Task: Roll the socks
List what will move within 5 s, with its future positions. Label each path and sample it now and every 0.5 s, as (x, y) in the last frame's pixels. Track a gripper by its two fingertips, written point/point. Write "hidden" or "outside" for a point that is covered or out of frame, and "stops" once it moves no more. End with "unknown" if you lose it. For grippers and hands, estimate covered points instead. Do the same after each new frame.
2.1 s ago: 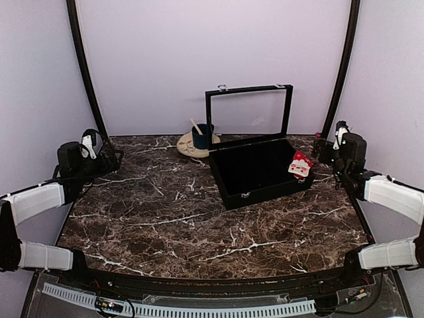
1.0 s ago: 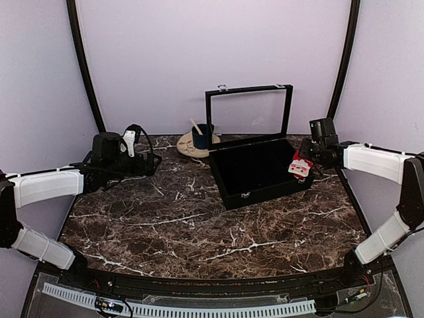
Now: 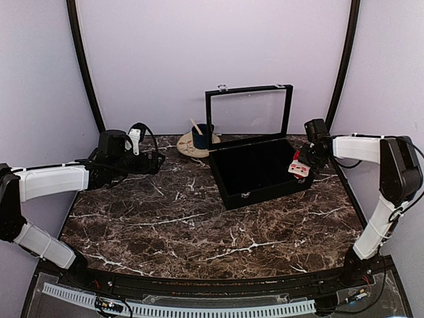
robot's right gripper: (304, 158)/(311, 162) (303, 160)/(311, 164) (301, 159)/(312, 165) (305, 162)/(310, 166) (306, 161)/(309, 164) (306, 158)/(310, 161) (308, 155)/(309, 156) (305, 150)/(312, 154) (307, 161)/(316, 166) stops

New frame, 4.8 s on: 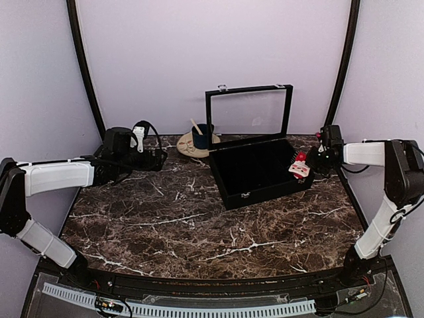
red Santa sock: (300, 166) (300, 165) (303, 162) (285, 153) (226, 174) (180, 211) (168, 223) (162, 203) stops
robot's left gripper: (145, 152)/(166, 155) (146, 152)/(167, 155) (146, 152)/(167, 155) (145, 150)/(166, 152) (132, 153)/(152, 152) (116, 165)/(135, 163) (114, 169)/(134, 166) (123, 172)/(143, 172) (130, 176)/(149, 177) (137, 185)/(156, 185) (150, 188)/(170, 188)
robot's right gripper: (306, 162)/(309, 165) (308, 162)/(310, 163) (311, 155)/(311, 155) (304, 142)/(304, 142) (229, 158)/(229, 158) (180, 202)/(180, 202) (167, 215)/(167, 215) (163, 188)/(165, 190) (168, 198)/(171, 201) (173, 218)/(178, 220) (182, 213)/(187, 213)

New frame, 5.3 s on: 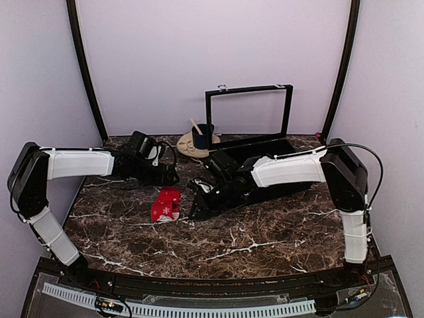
red Santa sock: (165, 204) (165, 204) (165, 205) (165, 205) (165, 205) (169, 183) (181, 167) (184, 184) (181, 197) (167, 201) (157, 216)
robot's left gripper: (159, 181)/(178, 179) (156, 189)/(174, 187) (158, 190)/(174, 189) (164, 188)/(173, 188) (169, 190)/(169, 190) (164, 157)/(164, 157) (179, 142)/(179, 142) (183, 169)/(184, 169) (188, 158)/(188, 158) (163, 180)/(163, 180) (162, 184)/(162, 184)
robot's right gripper: (190, 218)/(196, 218) (196, 213)/(202, 213) (196, 211)/(201, 211) (197, 213)/(204, 213) (199, 213)/(205, 213) (201, 213)/(207, 213) (208, 200)/(215, 198) (216, 201)/(224, 199) (219, 202)/(226, 200) (220, 202)/(227, 200) (213, 196)/(220, 194)

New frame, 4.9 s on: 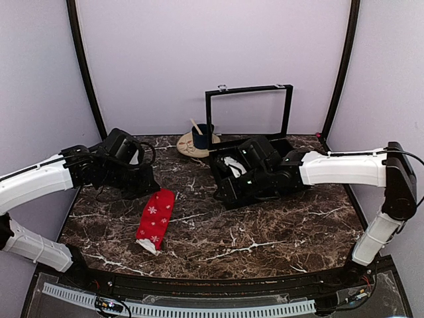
red Santa sock: (156, 219) (161, 208) (163, 202) (162, 207) (162, 207) (162, 207) (162, 207) (162, 208) (162, 209) (162, 214) (164, 212)
robot's left gripper: (159, 188)/(159, 188) (164, 171)/(164, 171) (165, 171)/(165, 171) (161, 182)/(161, 181) (154, 182)/(165, 174) (137, 183)/(148, 175) (129, 189)/(140, 180) (128, 192)/(139, 183) (126, 198)/(137, 190) (129, 206)/(140, 199) (142, 217)/(151, 213)
robot's right gripper: (214, 196)/(222, 194) (211, 198)/(218, 195) (201, 202)/(208, 199) (177, 227)/(183, 220) (162, 241)/(167, 227) (161, 238)/(164, 226) (159, 242)/(161, 232) (160, 237)/(161, 233) (162, 237)/(162, 237) (168, 242)/(168, 242) (167, 232)/(167, 232)

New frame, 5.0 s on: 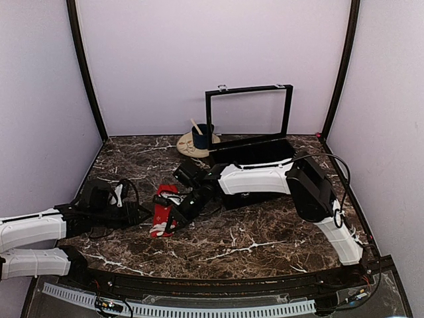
robot's left gripper: (142, 218)/(151, 214) (151, 230)/(160, 226) (149, 231)/(160, 226) (150, 231)/(160, 225) (147, 225)/(156, 217) (148, 227)/(158, 219) (152, 226)/(160, 218) (157, 221)/(158, 220) (156, 224)/(156, 224) (149, 232)/(149, 232) (147, 227)/(147, 227)
robot's right gripper: (167, 232)/(167, 232) (168, 224)/(168, 224) (168, 223)/(168, 223) (167, 222)/(167, 222) (165, 221)/(165, 221) (165, 221)/(165, 221) (168, 226)/(168, 226) (169, 228)/(169, 228) (170, 228)/(170, 228) (174, 227)/(177, 226) (177, 244)/(180, 237)

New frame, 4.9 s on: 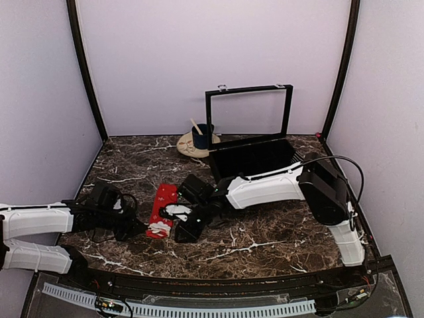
robot's left gripper: (147, 228)/(147, 228) (149, 229)/(149, 229) (149, 228)/(149, 228) (149, 227)/(149, 227) (151, 224)/(151, 224) (151, 224)/(151, 224) (152, 223)/(152, 223) (145, 225)/(152, 217) (134, 220)/(142, 212) (137, 217)/(139, 215) (147, 224)/(147, 224)
robot's right gripper: (176, 241)/(180, 235) (169, 238)/(173, 228) (165, 236)/(168, 226) (164, 239)/(167, 229) (166, 242)/(167, 235) (165, 240)/(167, 231) (166, 235)/(166, 234) (165, 236)/(165, 236) (164, 236)/(164, 236) (163, 242)/(163, 242) (165, 244)/(165, 244)

